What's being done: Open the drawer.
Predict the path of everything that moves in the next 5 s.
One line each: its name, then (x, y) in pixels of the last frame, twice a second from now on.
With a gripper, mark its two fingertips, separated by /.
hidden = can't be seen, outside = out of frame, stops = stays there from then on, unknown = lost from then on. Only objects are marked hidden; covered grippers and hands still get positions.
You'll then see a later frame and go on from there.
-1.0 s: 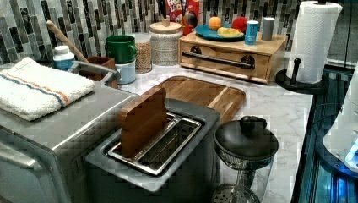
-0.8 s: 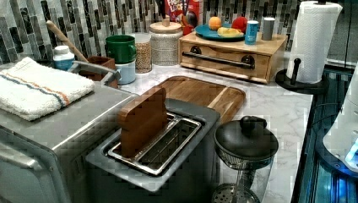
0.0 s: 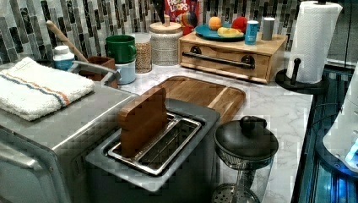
black robot gripper: (163, 24)/(186, 12) (166, 23)/(189, 14) (169, 23)/(184, 14) (177, 30)/(190, 20) (197, 42)/(210, 33) (210, 53)/(221, 44) (204, 55)/(215, 46) (193, 54)/(205, 45) (189, 56)/(201, 46) (195, 64)/(206, 55) (196, 66)/(209, 57)

